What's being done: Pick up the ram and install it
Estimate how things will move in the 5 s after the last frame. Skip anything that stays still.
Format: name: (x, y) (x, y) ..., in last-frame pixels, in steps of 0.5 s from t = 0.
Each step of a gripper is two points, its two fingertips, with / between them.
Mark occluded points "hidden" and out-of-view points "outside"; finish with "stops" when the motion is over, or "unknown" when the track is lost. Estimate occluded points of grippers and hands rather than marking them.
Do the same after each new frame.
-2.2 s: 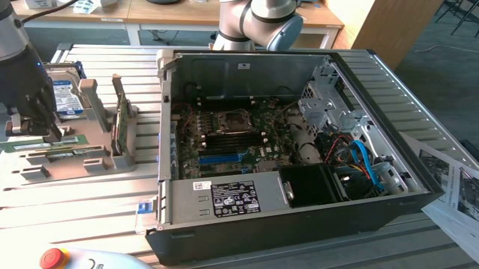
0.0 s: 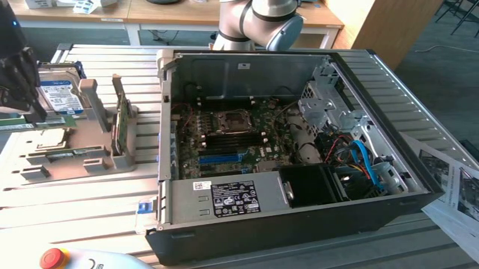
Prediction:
green RAM stick: (26, 124) (22, 120) (18, 115) (14, 111) (10, 106) (6, 100) (2, 95) (0, 90) stops
gripper: (40, 121)/(40, 122) (36, 117)/(36, 117) (33, 112)/(32, 113) (28, 107)/(28, 108) (24, 103)/(24, 103) (20, 97)/(19, 98) (15, 91)/(14, 92) (10, 86)/(9, 86) stops

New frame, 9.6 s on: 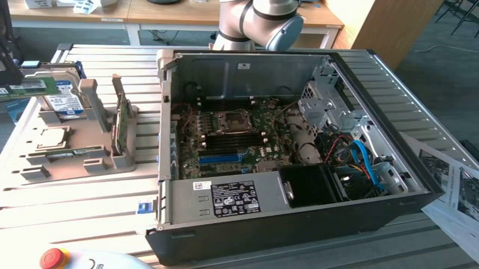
green RAM stick: (3, 89) (10, 90) (16, 91) (23, 92) (31, 92) (40, 93) (48, 94) (57, 95) (65, 95) (74, 95) (85, 96)
gripper: (16, 85)/(16, 86) (21, 86)/(20, 87) (28, 87)/(27, 88) (36, 88)/(36, 89) (45, 88)/(45, 89) (54, 89)/(54, 90) (63, 89)/(62, 90) (72, 90)/(71, 91) (81, 90)/(80, 91) (90, 91)/(90, 91) (100, 91)/(100, 92)

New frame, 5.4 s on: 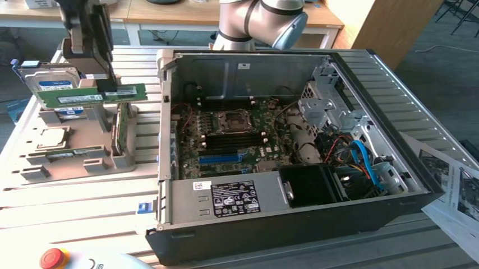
green RAM stick: (93, 96) (103, 96) (114, 96) (125, 96) (136, 96) (147, 96) (158, 96) (168, 96) (179, 96) (189, 96) (199, 96)
gripper: (108, 91)/(108, 92) (117, 91)/(117, 92) (128, 91)/(128, 92) (139, 91)/(139, 92) (150, 91)/(150, 92) (160, 91)/(160, 92) (171, 91)/(171, 92) (181, 91)/(181, 92) (192, 91)/(192, 92) (202, 91)/(202, 92) (212, 91)/(212, 91)

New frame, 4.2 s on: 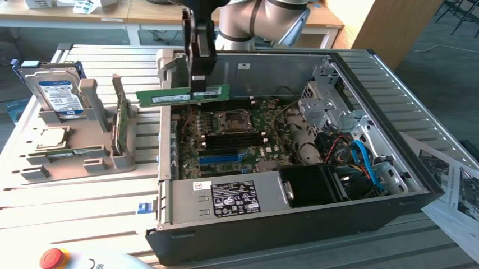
green RAM stick: (183, 96) (193, 96) (203, 96) (213, 96) (223, 96) (229, 96) (231, 96) (234, 96) (237, 96) stops
gripper: (196, 91)/(196, 92) (206, 91)/(206, 91) (216, 91)/(216, 91) (226, 90)/(227, 91) (236, 90)/(237, 91) (245, 90)/(245, 91) (250, 90)/(250, 91) stops

